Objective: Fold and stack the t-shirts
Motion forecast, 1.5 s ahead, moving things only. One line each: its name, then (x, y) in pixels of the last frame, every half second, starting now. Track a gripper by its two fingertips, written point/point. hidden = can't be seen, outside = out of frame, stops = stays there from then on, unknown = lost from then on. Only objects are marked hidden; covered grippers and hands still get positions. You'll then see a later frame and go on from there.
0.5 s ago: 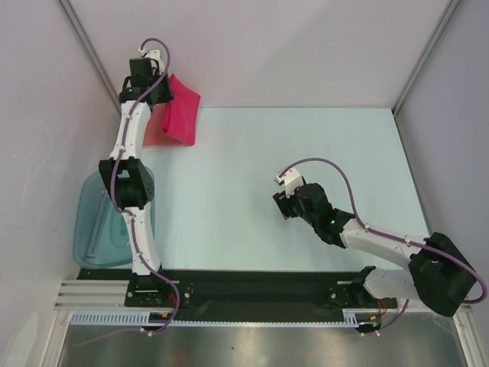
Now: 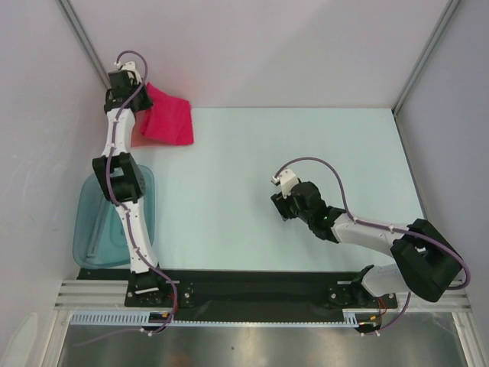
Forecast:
robot's left gripper: (152, 101)/(152, 101) (146, 101)/(146, 101) (120, 107)/(136, 99) (200, 131)/(216, 125)
robot's right gripper: (278, 205)/(290, 196) (274, 200)/(286, 191) (268, 202)/(282, 194) (278, 212)/(294, 213)

